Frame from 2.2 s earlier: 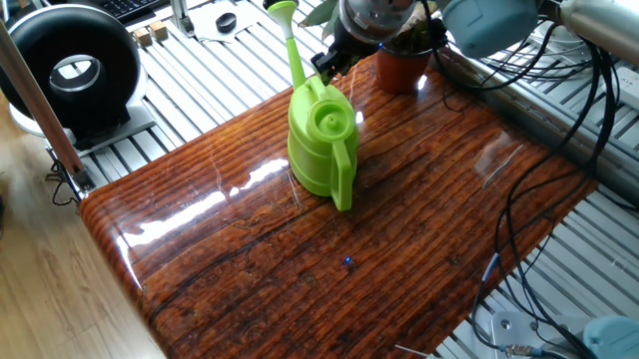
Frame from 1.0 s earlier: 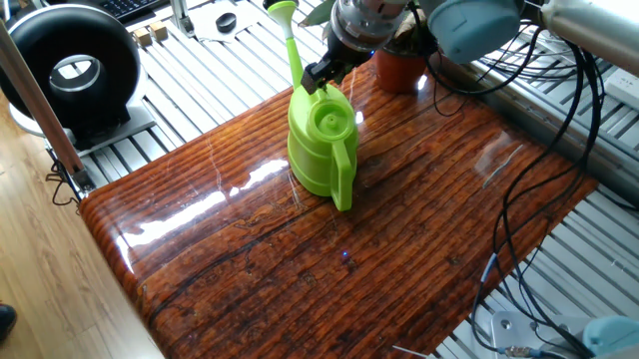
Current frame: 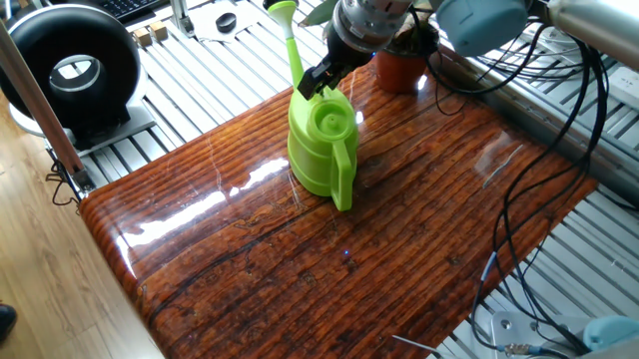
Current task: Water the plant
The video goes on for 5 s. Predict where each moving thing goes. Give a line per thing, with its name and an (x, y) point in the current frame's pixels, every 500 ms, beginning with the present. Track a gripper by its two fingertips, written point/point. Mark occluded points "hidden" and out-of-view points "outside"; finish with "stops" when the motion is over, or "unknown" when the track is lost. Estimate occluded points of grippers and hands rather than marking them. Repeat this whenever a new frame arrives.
green watering can: (321, 133) (321, 133) (321, 133) (321, 133) (321, 133) (321, 133) (324, 132) (330, 133) (344, 138) (374, 143) (406, 149)
gripper: (313, 94)/(328, 85) (310, 87)/(327, 78) (303, 79)/(321, 73) (310, 79)/(329, 73) (307, 82)/(326, 76) (309, 92)/(327, 86) (316, 98)/(328, 93) (327, 100)/(328, 100) (341, 101)/(341, 101) (370, 104)/(371, 104) (405, 113)/(405, 112)

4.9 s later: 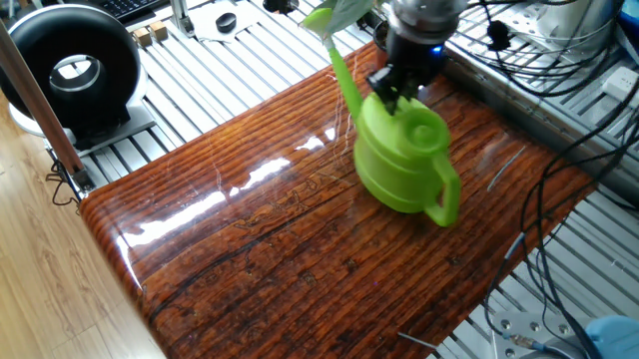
green watering can: (398, 147) (435, 160) (466, 168) (487, 176) (498, 182) (502, 188) (500, 187) (490, 177) (475, 165) (467, 158) (458, 149)
gripper: (396, 110)/(397, 109) (434, 124)/(435, 124) (468, 135)/(469, 135) (496, 144)/(497, 144) (506, 149)/(507, 149) (513, 157)/(514, 157) (513, 162)/(514, 161) (497, 150)/(498, 150) (481, 139)/(482, 138) (473, 132)/(474, 131) (460, 120)/(461, 119)

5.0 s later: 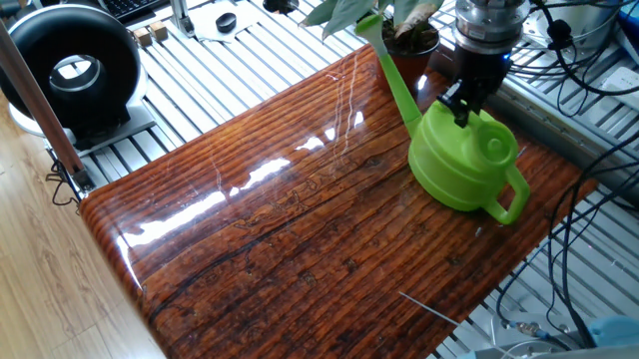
gripper: (460, 119)/(461, 119) (456, 114)/(456, 114) (457, 123)/(457, 122) (455, 119)/(456, 118) (454, 114)/(460, 110) (446, 114)/(465, 102) (452, 120)/(470, 108) (456, 110)/(474, 98) (451, 110)/(469, 98) (443, 105)/(462, 93) (444, 110)/(462, 98)

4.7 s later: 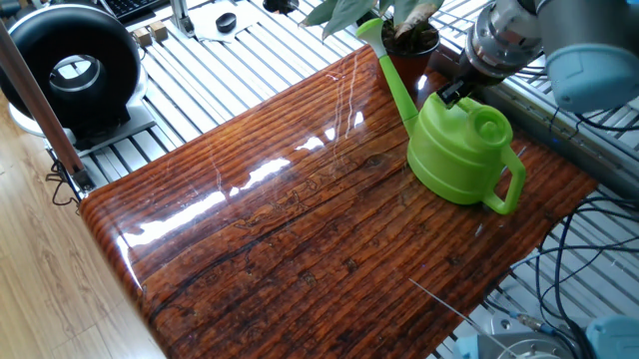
green watering can: (456, 141) (458, 140) (459, 140) (467, 143) (479, 148) (492, 154) (499, 155) (500, 154) (501, 155) (501, 159) (499, 167)
gripper: (443, 106)/(461, 94) (446, 110)/(463, 99) (456, 111)/(465, 105) (464, 112)/(465, 112) (477, 115)/(478, 114) (490, 120)/(491, 119) (499, 123)/(499, 123) (501, 122)/(501, 122) (501, 125)/(501, 125) (502, 131)/(503, 130) (499, 136)/(499, 135)

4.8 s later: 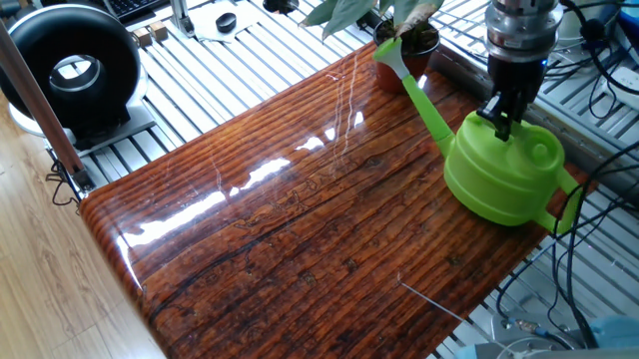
green watering can: (499, 162) (499, 174) (499, 187) (498, 197) (492, 185) (475, 162) (463, 154) (457, 159) (458, 166) (454, 175) (448, 177)
gripper: (502, 134)/(502, 134) (497, 142)/(497, 142) (507, 160)/(507, 159) (514, 174)/(514, 173) (509, 161)/(509, 160) (483, 135)/(483, 135) (476, 128)/(476, 128) (461, 131)/(462, 131) (467, 140)/(468, 139) (461, 147)/(461, 147) (454, 148)/(455, 148)

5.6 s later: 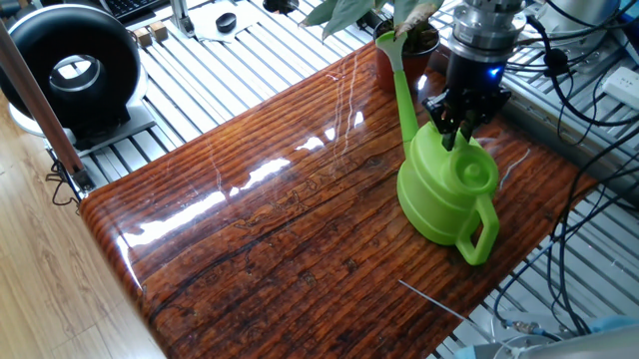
green watering can: (444, 174) (444, 174) (441, 172) (440, 172) (440, 172) (440, 172) (440, 172) (440, 172) (438, 172) (435, 172) (430, 172)
gripper: (451, 145)/(452, 145) (443, 144)/(451, 142) (435, 141)/(452, 136) (436, 138)/(453, 133) (451, 133)/(467, 127) (463, 155)/(464, 154) (481, 171)/(482, 170) (511, 182)/(511, 182) (511, 200)/(511, 200) (489, 210)/(490, 209) (473, 208)/(474, 208)

